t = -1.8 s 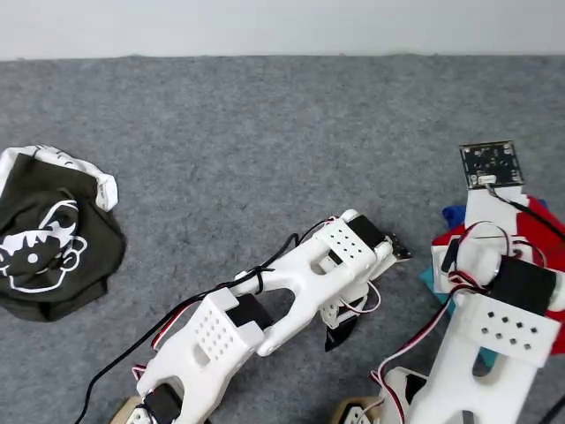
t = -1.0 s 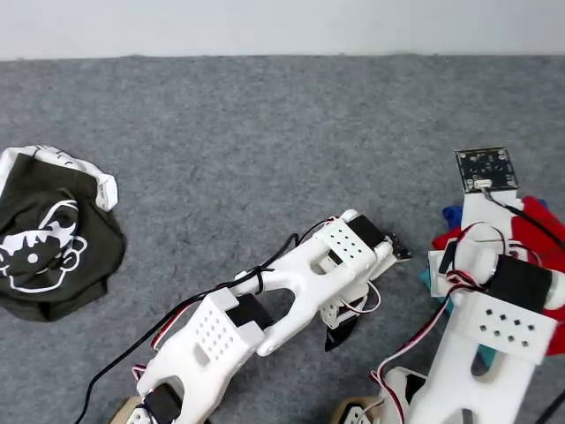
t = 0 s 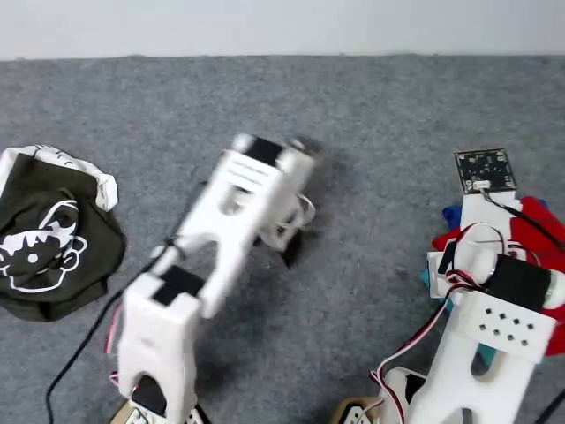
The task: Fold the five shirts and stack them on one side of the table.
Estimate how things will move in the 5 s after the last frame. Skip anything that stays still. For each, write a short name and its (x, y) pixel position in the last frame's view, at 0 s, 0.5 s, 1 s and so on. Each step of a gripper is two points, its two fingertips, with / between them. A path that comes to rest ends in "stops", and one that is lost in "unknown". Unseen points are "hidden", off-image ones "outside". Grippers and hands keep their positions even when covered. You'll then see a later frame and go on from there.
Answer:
dark green printed shirt: (51, 238) (51, 238) (51, 238) (51, 238) (89, 204) (135, 184) (215, 221) (261, 243) (258, 242) (255, 223) (245, 194)
left gripper: (289, 268)/(279, 260) (201, 253)/(188, 245) (114, 238)/(97, 230) (26, 223)/(5, 216) (81, 163)/(64, 157) (139, 123)/(123, 116) (204, 163)/(183, 146) (259, 189)/(230, 170) (283, 194)/(259, 185) (270, 155)/(261, 149) (211, 90)/(196, 80)
right gripper: (464, 279)/(480, 277) (460, 279)/(476, 277) (456, 279)/(472, 277) (452, 279)/(468, 277) stops

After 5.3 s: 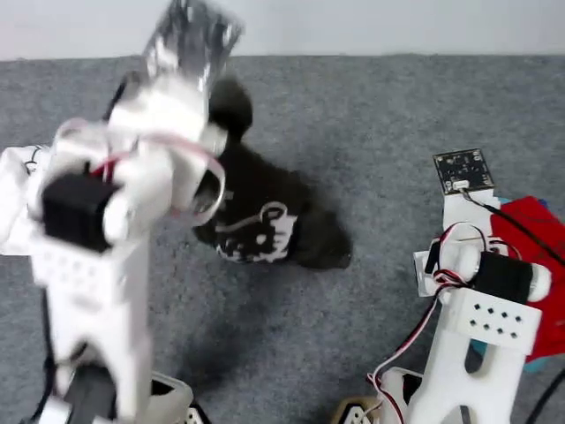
dark green printed shirt: (237, 190) (256, 246) (245, 254) (228, 253) (228, 247) (234, 220) (243, 211) (244, 242) (245, 244) stops
left gripper: (157, 90)/(134, 76) (192, 252)/(159, 228) (182, 240)/(172, 233) (136, 237)/(126, 230) (136, 236)/(126, 229) (134, 234)/(124, 227) (126, 231)/(117, 225) (130, 236)/(120, 230) stops
right gripper: (450, 279)/(466, 277) (424, 277)/(440, 274) (293, 251)/(311, 238) (240, 221)/(261, 207) (249, 211)/(258, 205) (271, 158)/(280, 153) (296, 151)/(307, 145) (313, 193)/(333, 186) (327, 194)/(351, 186) (307, 214)/(325, 206) (319, 208)/(329, 204)

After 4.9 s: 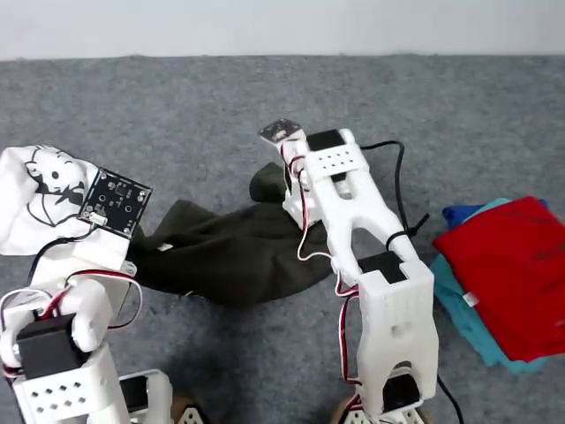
dark green printed shirt: (245, 246) (260, 225) (263, 193) (233, 217) (215, 245) (216, 254) (217, 259) (217, 259) (214, 254) (208, 228) (211, 200)
left gripper: (131, 238)/(121, 232) (131, 238)/(121, 232) (98, 193)/(88, 187) (83, 169)/(72, 163) (90, 177)/(79, 172) (100, 192)/(90, 187) (108, 202)/(97, 197) (109, 203)/(99, 198) (109, 203)/(99, 198) (89, 181)/(78, 176) (36, 144)/(24, 139)
right gripper: (309, 217)/(319, 213) (360, 173)/(371, 170) (419, 135)/(436, 130) (402, 151)/(432, 144) (338, 192)/(370, 182) (281, 227)/(306, 212) (246, 255)/(267, 238) (246, 264)/(261, 252) (254, 236)/(263, 229) (289, 171)/(301, 164) (378, 134)/(392, 126)

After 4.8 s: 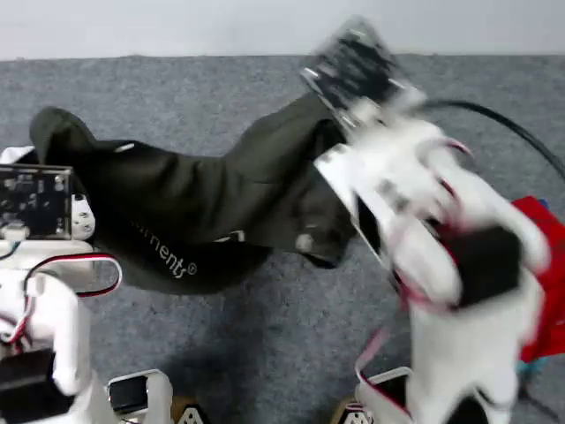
dark green printed shirt: (205, 198) (227, 211) (269, 254) (262, 263) (233, 262) (240, 285) (240, 285) (240, 286) (243, 277) (259, 243) (273, 256)
left gripper: (58, 148)/(46, 143) (13, 151)/(2, 146) (11, 199)/(0, 194) (29, 194)/(16, 189) (95, 162)/(83, 157) (128, 182)/(118, 178) (127, 190)/(118, 187) (126, 198)/(117, 195) (124, 196)/(115, 193) (110, 183)/(100, 178) (82, 190)/(70, 185)
right gripper: (328, 125)/(343, 118) (453, 156)/(466, 148) (556, 201)/(563, 195) (529, 152)/(545, 148) (430, 85)/(452, 82) (345, 148)/(375, 139) (316, 178)/(342, 169) (287, 209)/(309, 199) (295, 192)/(305, 187) (368, 119)/(381, 113) (478, 158)/(497, 148)

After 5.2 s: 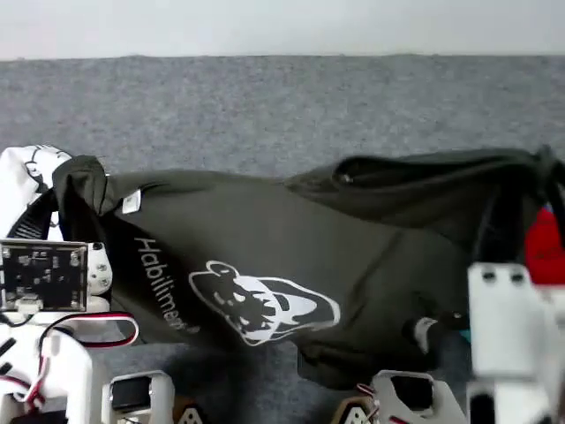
dark green printed shirt: (278, 261) (282, 221) (274, 216) (278, 232) (278, 250) (276, 271) (278, 282) (281, 290) stops
left gripper: (71, 193)/(58, 187) (117, 155)/(105, 150) (141, 122)/(130, 117) (169, 164)/(159, 160) (168, 183)/(159, 179) (155, 222)/(146, 218) (150, 256)/(142, 252) (148, 288)/(139, 284) (147, 280)/(135, 280) (147, 273)/(130, 275) (146, 265)/(125, 270)
right gripper: (523, 173)/(544, 163) (468, 69)/(484, 64) (408, 64)/(420, 60) (389, 96)/(400, 93) (383, 143)/(393, 139) (382, 195)/(392, 191) (385, 249)/(395, 245) (388, 305)/(399, 300) (398, 302)/(413, 297) (407, 299)/(426, 294) (417, 297)/(440, 291)

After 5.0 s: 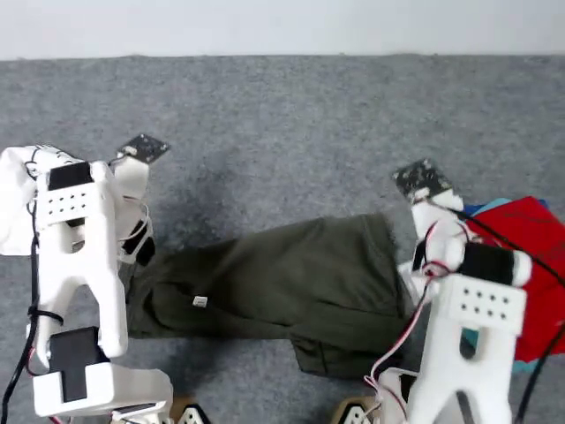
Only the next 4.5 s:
dark green printed shirt: (281, 291) (281, 291) (281, 289) (283, 276) (286, 267) stops
left gripper: (146, 265)/(125, 270) (153, 255)/(134, 260) (155, 255)/(141, 257) (155, 239)/(143, 241) (144, 215)/(128, 218) (143, 239)/(130, 240) (146, 275)/(136, 273) (138, 287)/(126, 284) (119, 260)/(98, 261) (127, 240)/(106, 242)
right gripper: (417, 297)/(440, 291) (375, 243)/(398, 237) (369, 229)/(386, 224) (385, 217)/(395, 215) (401, 217)/(412, 216) (398, 217)/(409, 216) (390, 217)/(401, 215) (365, 244)/(379, 241) (380, 242)/(398, 239) (389, 240)/(405, 236)

